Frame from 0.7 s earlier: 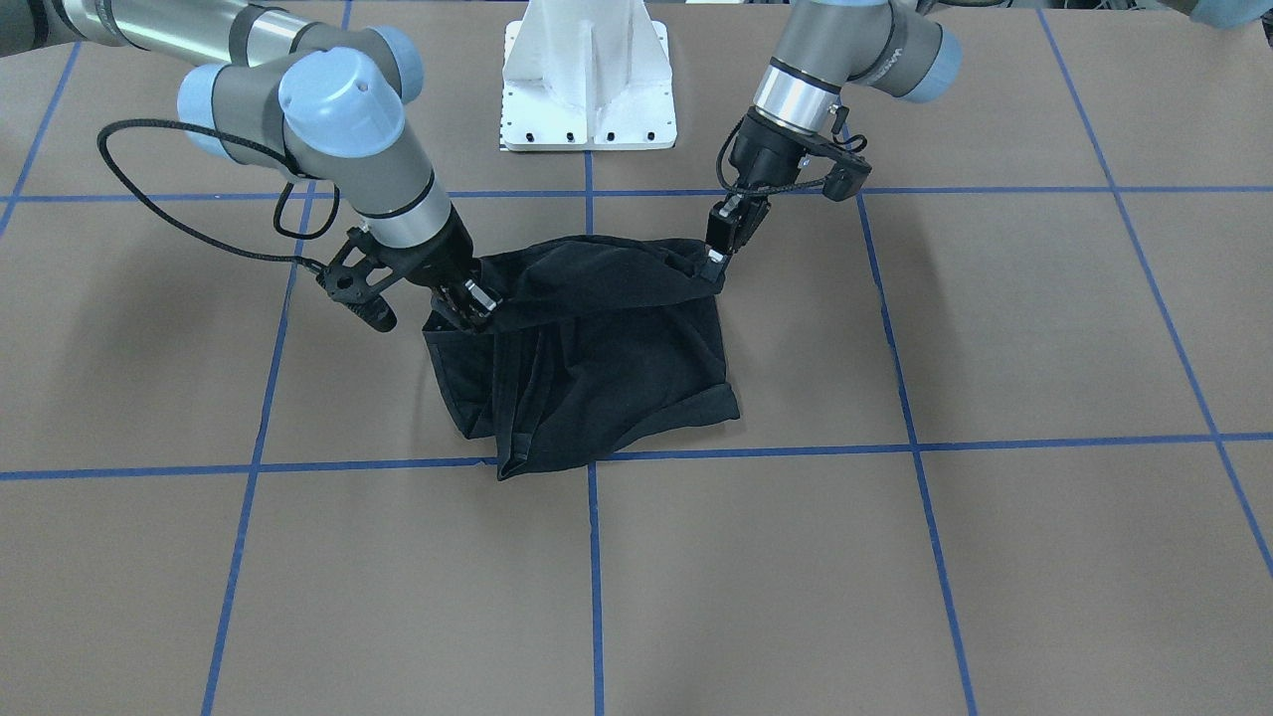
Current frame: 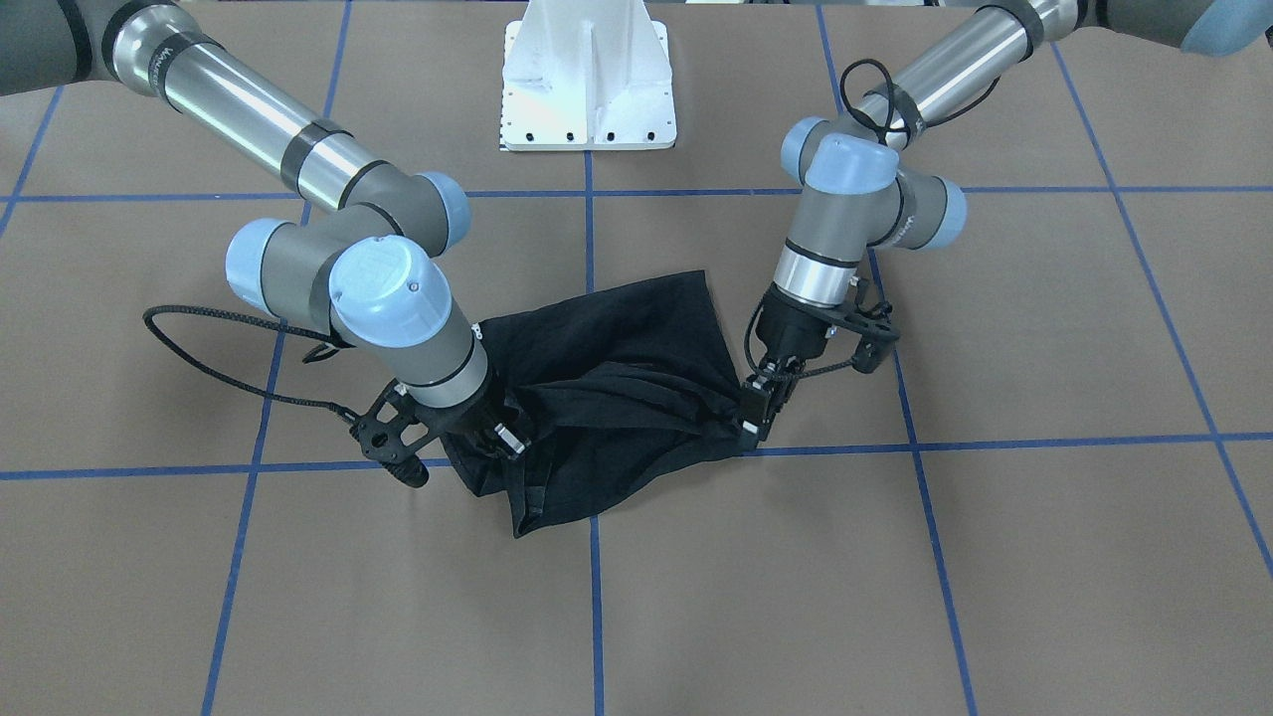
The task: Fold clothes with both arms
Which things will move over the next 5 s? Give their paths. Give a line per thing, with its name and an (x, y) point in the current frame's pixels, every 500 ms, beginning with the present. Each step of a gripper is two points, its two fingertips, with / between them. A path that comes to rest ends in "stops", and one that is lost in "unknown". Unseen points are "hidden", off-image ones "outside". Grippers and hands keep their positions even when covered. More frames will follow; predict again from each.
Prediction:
robot's left gripper: (754, 433)/(746, 440) (824, 481)/(795, 507) (835, 454)/(796, 473) (936, 405)/(884, 409) (1001, 383)/(947, 383) (1009, 382)/(954, 383) (1011, 382)/(957, 383) (1013, 383)/(959, 384) (1052, 372)/(988, 366) (1172, 339)/(1093, 318) outside/(1213, 271)
robot's right gripper: (505, 443)/(503, 442) (486, 525)/(449, 498) (478, 510)/(418, 472) (522, 389)/(472, 370) (543, 374)/(543, 374) (579, 440)/(579, 440) (560, 521)/(560, 521) (514, 569)/(514, 569) (393, 520)/(393, 520) (215, 409)/(189, 405) (53, 339)/outside

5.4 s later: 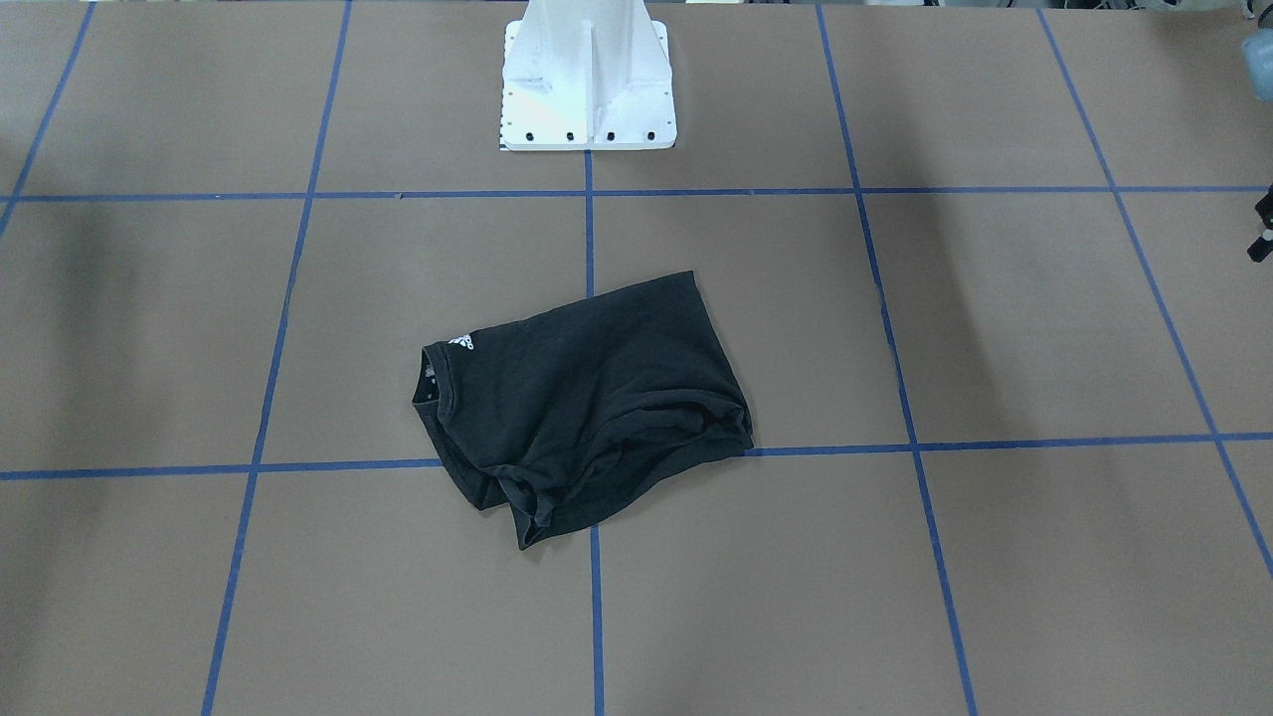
robot's left gripper: outside/(1259, 251) outside outside outside outside stops

